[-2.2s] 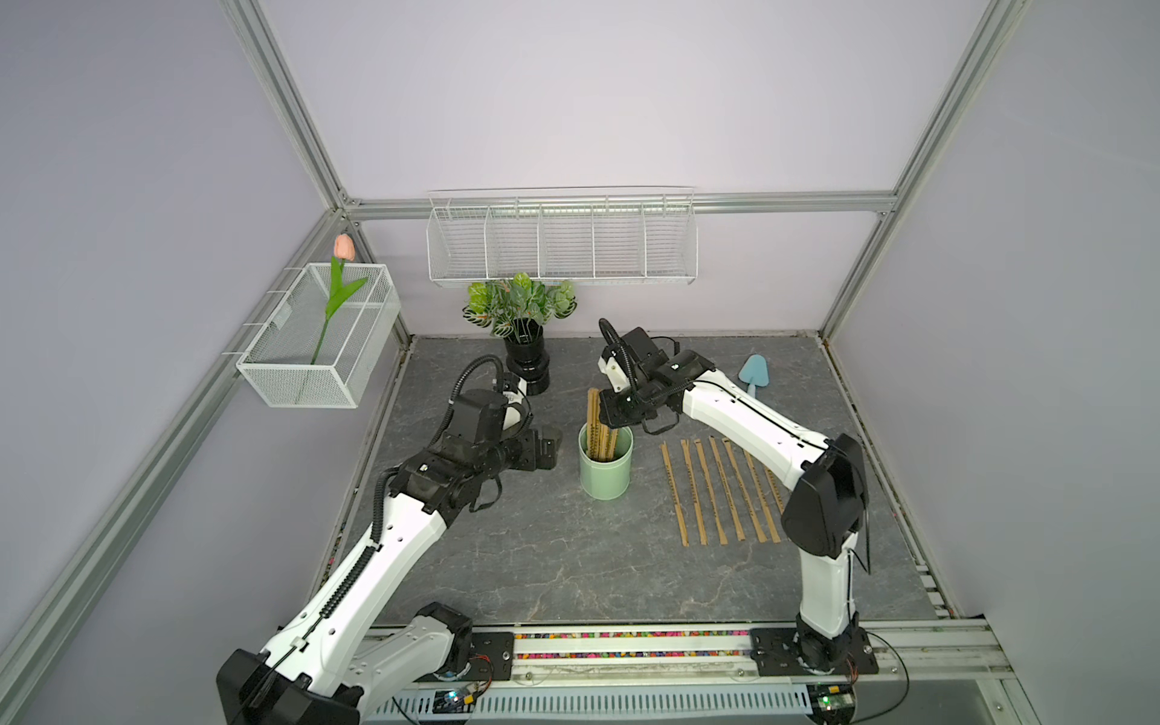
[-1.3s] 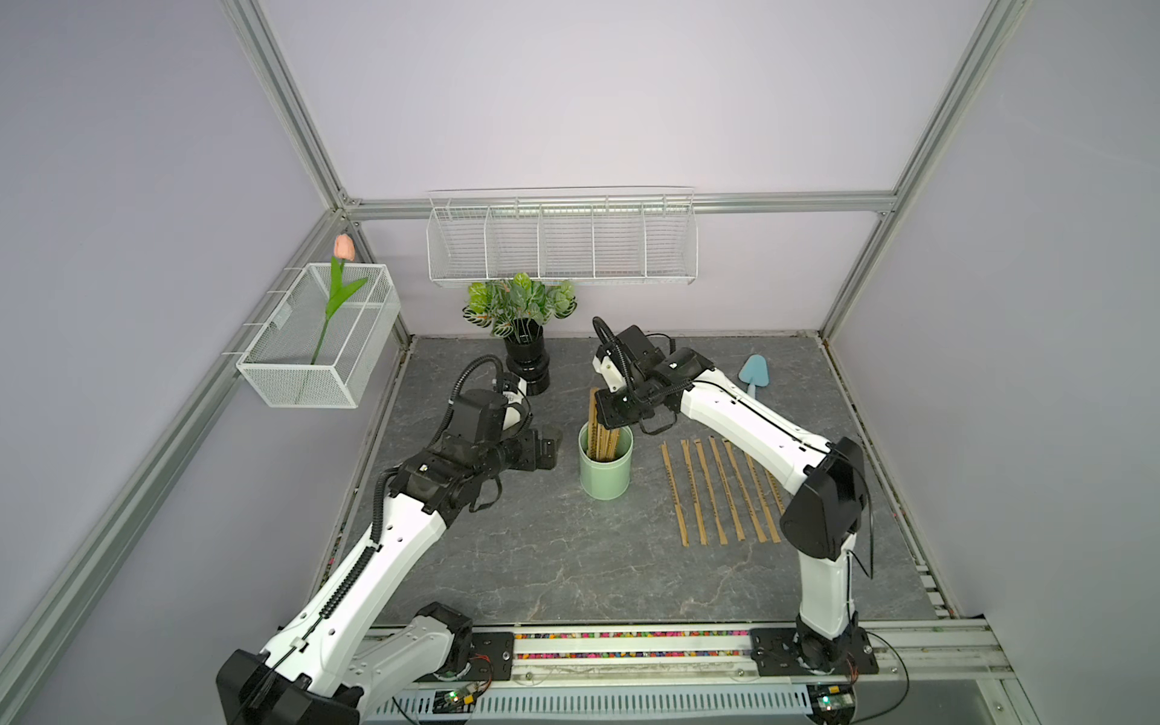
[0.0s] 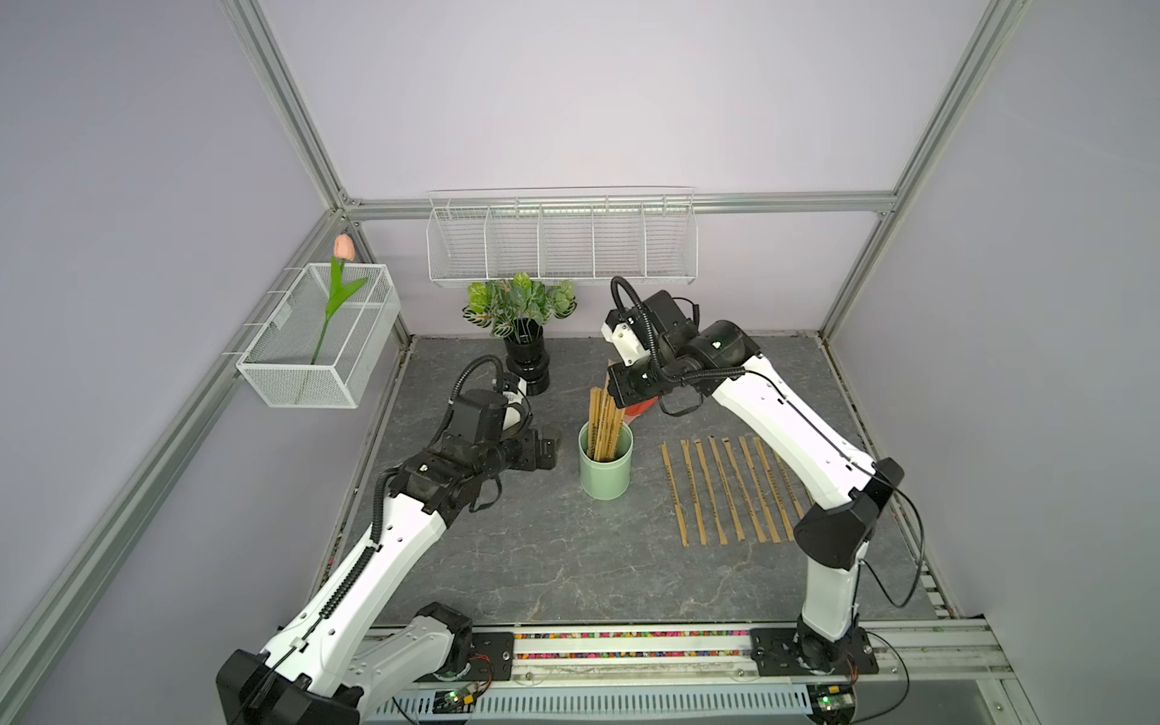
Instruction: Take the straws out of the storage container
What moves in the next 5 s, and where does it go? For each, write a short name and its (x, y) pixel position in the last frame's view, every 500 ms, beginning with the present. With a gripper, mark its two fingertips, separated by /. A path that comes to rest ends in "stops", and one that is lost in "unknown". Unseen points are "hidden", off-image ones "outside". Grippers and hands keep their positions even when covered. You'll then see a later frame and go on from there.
tan paper-wrapped straw: (614, 430) (626, 408) (644, 403) (664, 431) (674, 471) (666, 487) (661, 492) stops
robot's right gripper: (609, 392)/(611, 391) (627, 382)/(629, 381) (658, 374)/(659, 374) (678, 398)/(680, 397) (679, 439)/(681, 439) (664, 447)/(666, 446) (658, 452)/(659, 451) (655, 458)/(656, 458) (657, 459)/(659, 459) (657, 463)/(662, 463) (642, 410)/(653, 409)

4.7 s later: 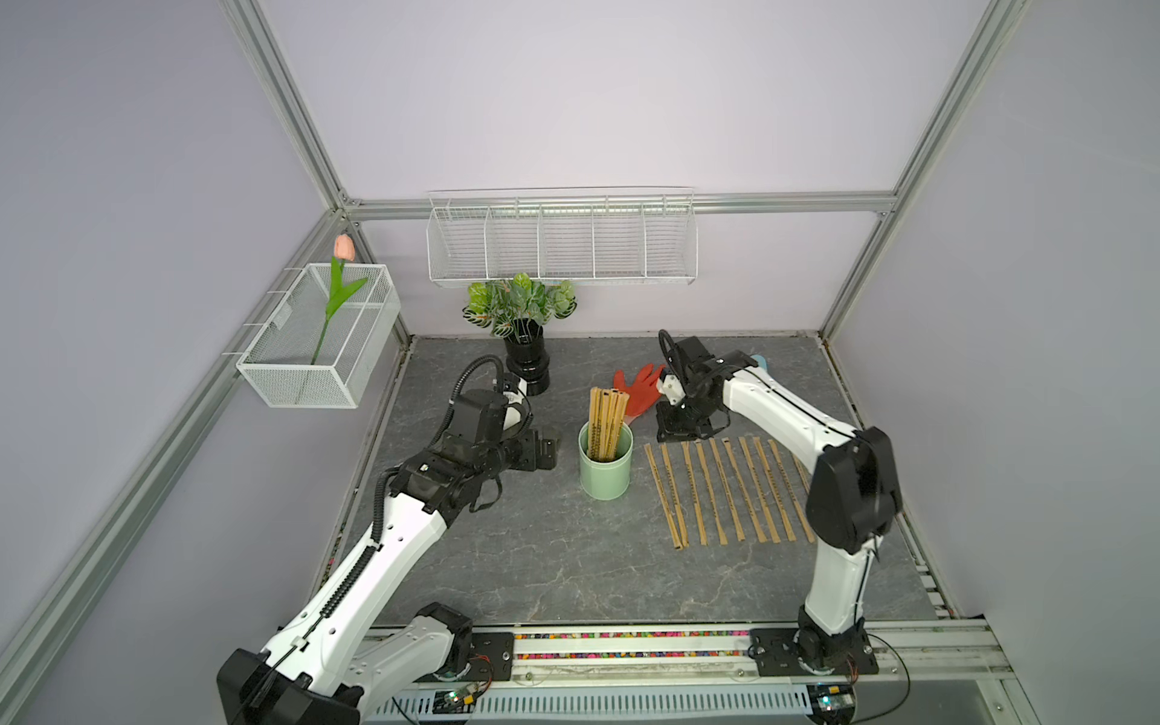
tan paper-wrapped straw: (614, 437) (614, 437) (614, 437) (614, 437) (614, 437) (616, 436) (619, 434) (623, 423) (640, 401) (688, 388) (751, 422)
robot's right gripper: (658, 440)/(666, 440) (633, 416)/(644, 414) (623, 416)/(634, 414) (617, 417)/(626, 416) (617, 416)/(622, 415) (618, 416)/(621, 416) (623, 414)/(626, 413) (630, 402)/(633, 401) (646, 378)/(649, 377) (699, 360)/(703, 359) (767, 391)/(771, 390)

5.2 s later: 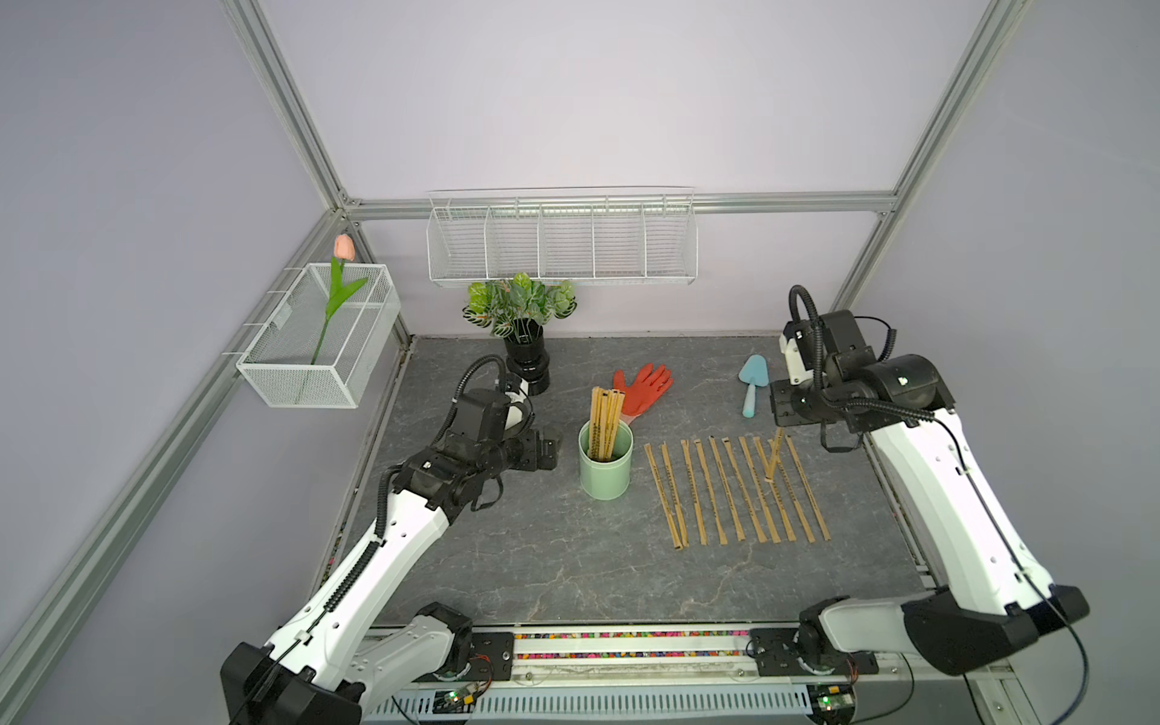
tan paper-wrapped straw: (774, 444) (817, 473) (839, 484) (840, 490) (840, 492) (837, 493) (834, 495) (827, 496) stops
robot's right gripper: (784, 403)/(788, 403) (814, 429)/(818, 429) (830, 443)/(834, 442) (832, 451)/(836, 451) (833, 456)/(836, 456) (829, 456)/(834, 456) (825, 459)/(830, 458) (821, 460)/(830, 459) (810, 453)/(821, 453) (747, 420)/(761, 420) (680, 430)/(719, 421)

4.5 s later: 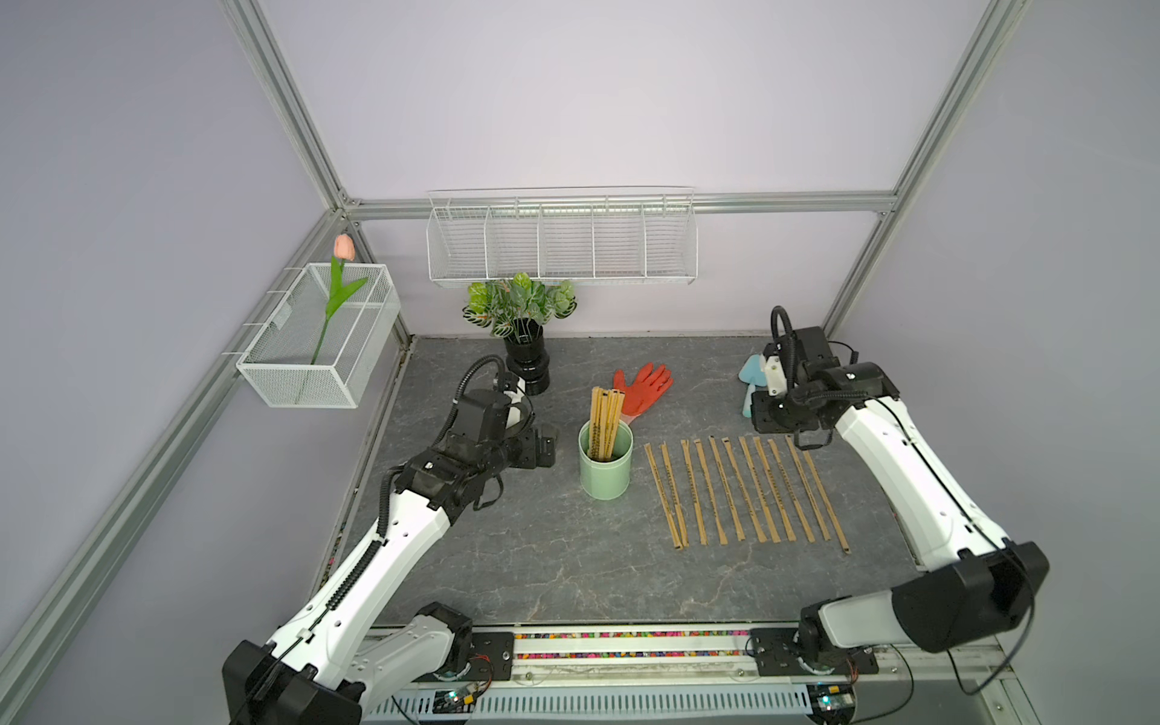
tan paper-wrapped straw: (594, 435) (594, 435) (594, 435) (594, 435) (595, 435) (596, 435) (596, 435) (594, 434) (591, 426) (584, 403) (552, 414)
robot's left gripper: (509, 430)/(557, 433) (523, 426)/(569, 429) (562, 411)/(579, 412) (575, 411)/(590, 412) (585, 409)/(598, 410) (589, 408)/(596, 409) (592, 408)/(594, 409) (589, 403)/(590, 404) (582, 387)/(583, 387) (573, 348)/(574, 348) (549, 369)/(550, 369)
robot's right gripper: (753, 420)/(768, 420) (681, 431)/(720, 421) (676, 428)/(716, 417) (676, 428)/(716, 417) (675, 433)/(715, 422) stops

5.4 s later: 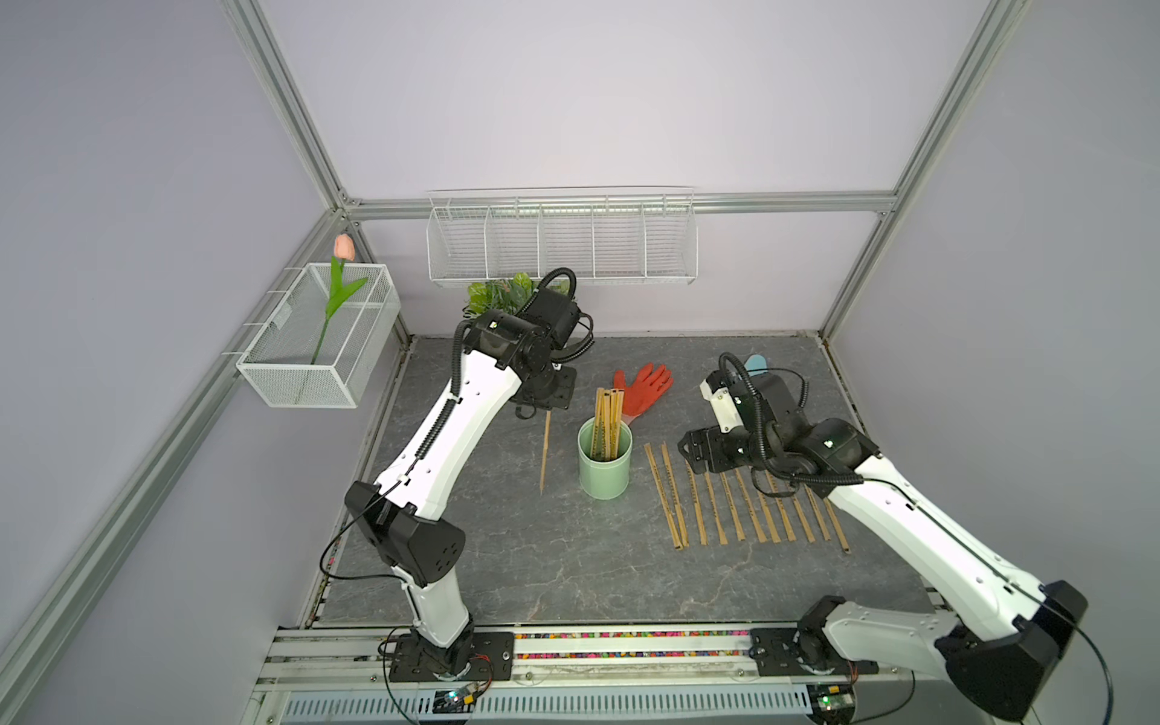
tan paper-wrapped straw: (546, 444) (548, 461) (550, 477) (553, 488) stops
robot's left gripper: (550, 400)/(551, 400) (545, 418)/(546, 418) (554, 438)/(555, 438) (557, 443)/(558, 443) (558, 452)/(558, 452) (558, 452)/(559, 452) (556, 455)/(561, 455) (554, 452)/(560, 452) (552, 395)/(563, 394) (579, 414)/(590, 415) (584, 416)/(596, 417)

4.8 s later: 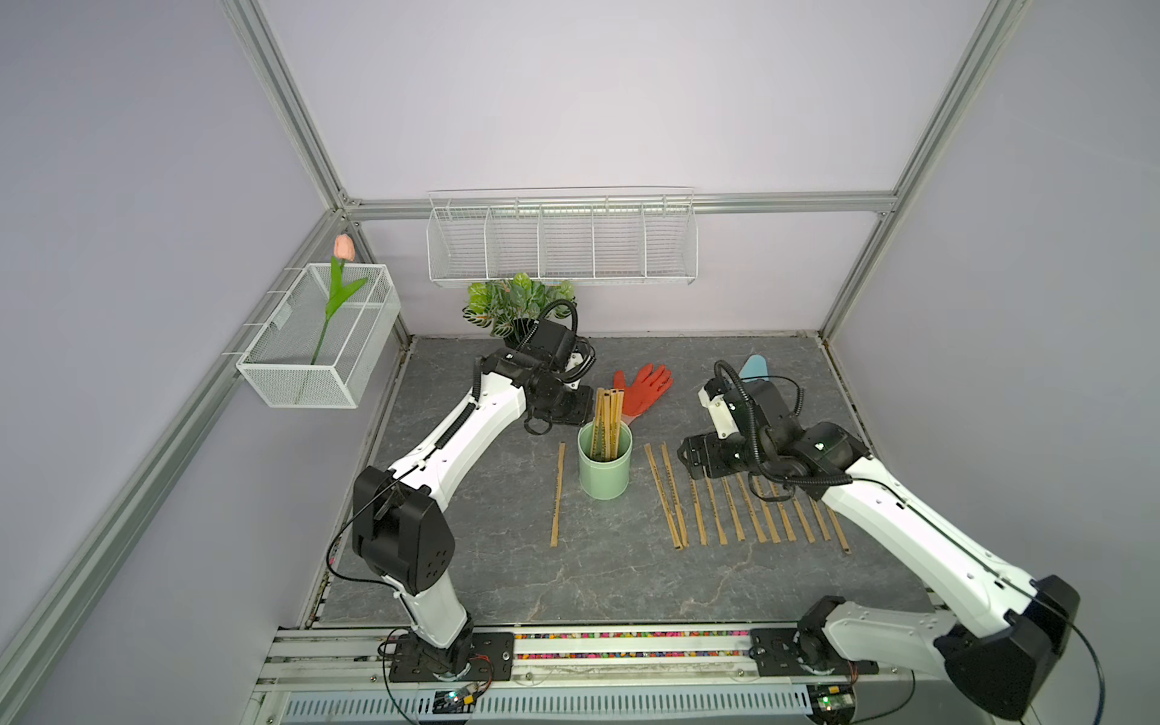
tan paper-wrapped straw: (600, 435) (599, 436) (598, 437) (596, 436) (592, 436) (589, 435) (573, 401) (548, 397) (522, 443) (523, 481) (529, 495)
robot's left gripper: (582, 417)/(593, 418) (588, 413)/(600, 414) (591, 413)/(602, 414) (592, 411)/(600, 412) (591, 411)/(595, 412) (586, 402)/(590, 402) (573, 364)/(578, 365) (533, 342)/(539, 343) (511, 398)/(517, 398) (526, 441)/(531, 441) (534, 451)/(538, 451)

